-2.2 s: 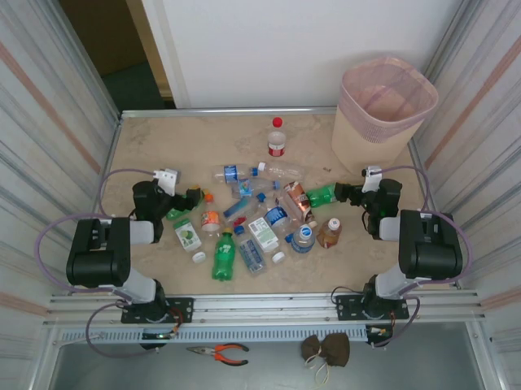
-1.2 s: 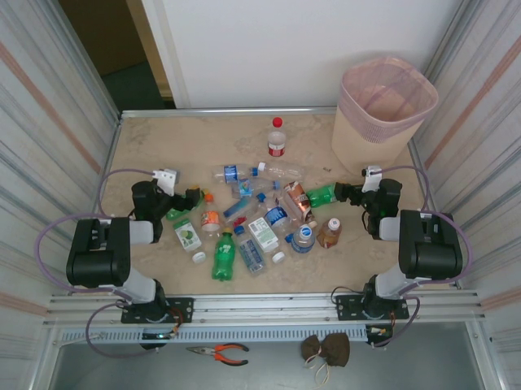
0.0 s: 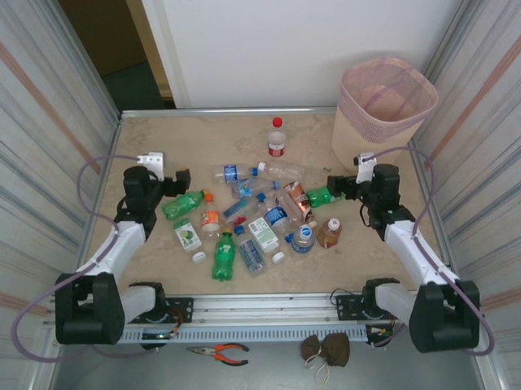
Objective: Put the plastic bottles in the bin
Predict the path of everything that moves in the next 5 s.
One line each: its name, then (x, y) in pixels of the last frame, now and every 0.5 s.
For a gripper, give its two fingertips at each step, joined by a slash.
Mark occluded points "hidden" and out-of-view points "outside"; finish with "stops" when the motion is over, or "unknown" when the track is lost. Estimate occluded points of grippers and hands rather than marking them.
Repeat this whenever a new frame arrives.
brown tea bottle: (330, 233) (330, 233) (330, 233) (331, 232) (332, 231) (348, 187) (366, 119) (366, 107) (361, 111) (356, 114) (347, 115)
cream bin with pink liner: (381, 115) (381, 115) (381, 115) (381, 115) (381, 115) (381, 115) (381, 115) (376, 116) (370, 118) (364, 119) (357, 121)
robot's left gripper: (156, 168)/(185, 170) (166, 169)/(190, 166) (166, 175)/(191, 176) (156, 176)/(181, 175) stops
robot's right gripper: (332, 176)/(358, 172) (326, 198)/(350, 201) (318, 223)/(345, 229) (321, 224)/(341, 230) (327, 224)/(343, 229) (348, 181)/(365, 187) (364, 108)/(381, 115) (394, 79)/(409, 85) (372, 106)/(385, 111) (345, 110)/(356, 115) (330, 103)/(341, 112)

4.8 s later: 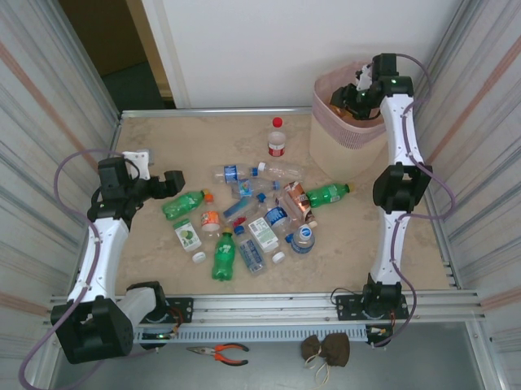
clear square bottle with green label: (189, 239) (189, 239) (189, 239) (189, 239) (189, 239) (189, 235) (190, 224) (190, 214) (205, 176) (229, 151) (251, 152)
robot's left gripper: (157, 177)/(182, 175) (157, 177)/(182, 176) (157, 183)/(180, 178) (156, 201)/(176, 191) (173, 234)/(196, 222) (178, 251)/(199, 239) (179, 256)/(198, 246) (182, 234)/(199, 225) (206, 183)/(219, 186) (239, 154)/(242, 172) (263, 157)/(261, 183)
robot's right gripper: (332, 104)/(342, 111) (331, 104)/(345, 115) (343, 101)/(361, 111) (350, 96)/(371, 106) (354, 100)/(377, 110) (353, 104)/(376, 113) (351, 104)/(374, 113) (345, 108)/(369, 115) (312, 123)/(330, 121) (273, 150)/(280, 127) (260, 177)/(258, 144)

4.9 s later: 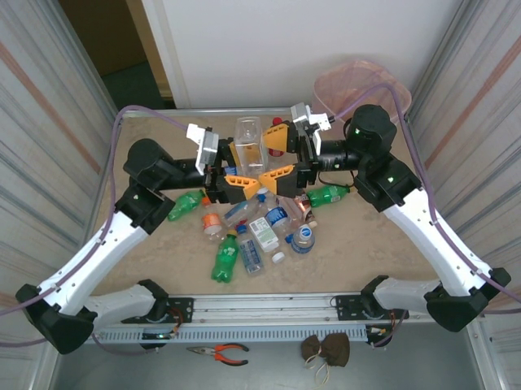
clear square bottle with green label: (252, 152) (251, 151) (250, 151) (256, 146) (266, 139) (283, 127) (333, 92) (363, 71) hidden hidden hidden
robot's left gripper: (261, 157)/(260, 183) (262, 155)/(262, 181) (262, 153)/(261, 180) (266, 155)/(265, 181) (268, 157)/(267, 182) (244, 150)/(254, 182) (236, 153)/(251, 179) (237, 155)/(253, 178) (234, 159)/(252, 178) (231, 163)/(250, 181) (228, 168)/(247, 184)
robot's right gripper: (261, 176)/(260, 143) (260, 173)/(259, 143) (258, 174)/(257, 141) (257, 177)/(255, 143) (254, 170)/(254, 144) (275, 127)/(283, 107) (334, 62)/(353, 60) (351, 77)/(369, 79) (346, 116)/(363, 117) (352, 133)/(370, 133) (354, 131)/(377, 131)

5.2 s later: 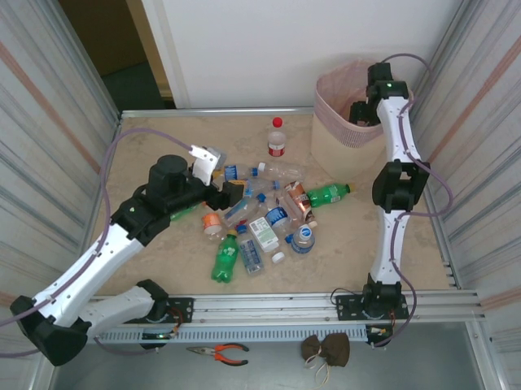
green soda bottle: (186, 204) (186, 204) (186, 204) (186, 204) (186, 204) (188, 204) (183, 185) (190, 164) (204, 161) (217, 167) (230, 173)
robot's left gripper: (225, 170)/(244, 184) (183, 181)/(202, 173) (180, 214)/(190, 189) (184, 224)/(181, 197) (180, 222)/(174, 198) (181, 220)/(177, 204) (170, 199)/(168, 182) (169, 159)/(177, 149) (204, 145)/(212, 159) (231, 156)/(233, 176) (235, 158)/(237, 179)
robot's right gripper: (357, 121)/(381, 123) (362, 101)/(389, 104) (357, 106)/(385, 108) (355, 112)/(383, 114) (355, 114)/(383, 116) (357, 115)/(385, 116) (352, 116)/(380, 118) (318, 127)/(342, 125) (267, 160)/(281, 142) (244, 192)/(249, 162) (234, 198)/(236, 172)

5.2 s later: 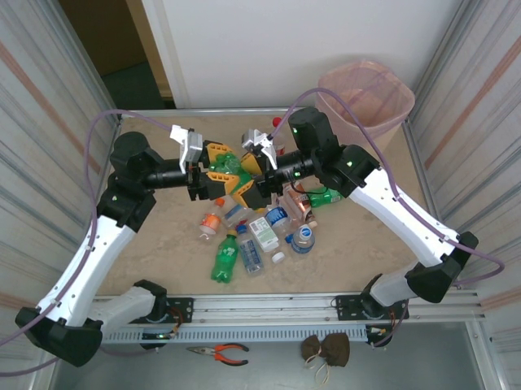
green soda bottle: (235, 175) (236, 175) (272, 144) (338, 99) (359, 89) (353, 100) (351, 112) (353, 118) (353, 120) (354, 125) (362, 136)
cream bin with pink liner: (360, 119) (360, 119) (360, 119) (360, 119) (360, 119) (360, 119) (360, 119) (360, 119) (361, 120) (366, 123) (373, 132)
robot's left gripper: (236, 158)/(238, 179) (236, 158)/(238, 179) (215, 147)/(228, 173) (213, 148)/(227, 170) (213, 149)/(228, 170) (214, 152)/(229, 171) (213, 154)/(229, 171) (210, 159)/(227, 174) (212, 175)/(227, 183) (204, 204)/(222, 206) (198, 224)/(219, 225)
robot's right gripper: (234, 196)/(235, 173) (234, 192)/(235, 174) (259, 152)/(266, 141) (334, 87)/(347, 91) (366, 77)/(375, 90) (352, 86)/(357, 102) (346, 111)/(351, 127) (347, 110)/(355, 133) (363, 87)/(374, 113) (370, 99)/(386, 122) (370, 109)/(386, 131)

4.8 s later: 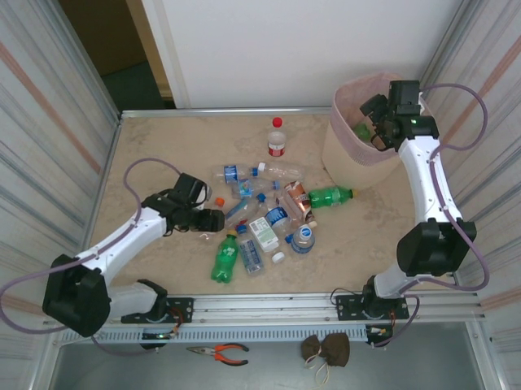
green soda bottle: (361, 133) (363, 139) (362, 138) (362, 135) (361, 132) (358, 129) (356, 126) (354, 123) hidden hidden hidden
orange-capped bottle with orange label: (212, 220) (212, 220) (211, 219) (211, 218) (211, 216) (222, 198) (234, 179) (245, 161) (250, 164) (252, 164) (254, 163)
cream bin with pink liner: (373, 129) (373, 137) (372, 136) (371, 132) (370, 129) (368, 126) (366, 124) stops
robot's left gripper: (200, 223)/(221, 224) (197, 227)/(219, 228) (200, 231)/(220, 232) (204, 235)/(220, 236) (204, 232)/(220, 233) (204, 223)/(220, 224) (230, 191)/(241, 196) (248, 172)/(252, 185) (254, 174)/(257, 189) (255, 175)/(258, 190) (250, 169)/(256, 188)
robot's right gripper: (371, 110)/(387, 132) (368, 97)/(384, 118) (371, 90)/(391, 110) (379, 140)/(402, 162) (370, 125)/(387, 148) (360, 113)/(374, 135) (333, 122)/(350, 127) (278, 141)/(288, 127) (252, 141)/(258, 131) (249, 138)/(252, 132) (259, 128)/(263, 124)

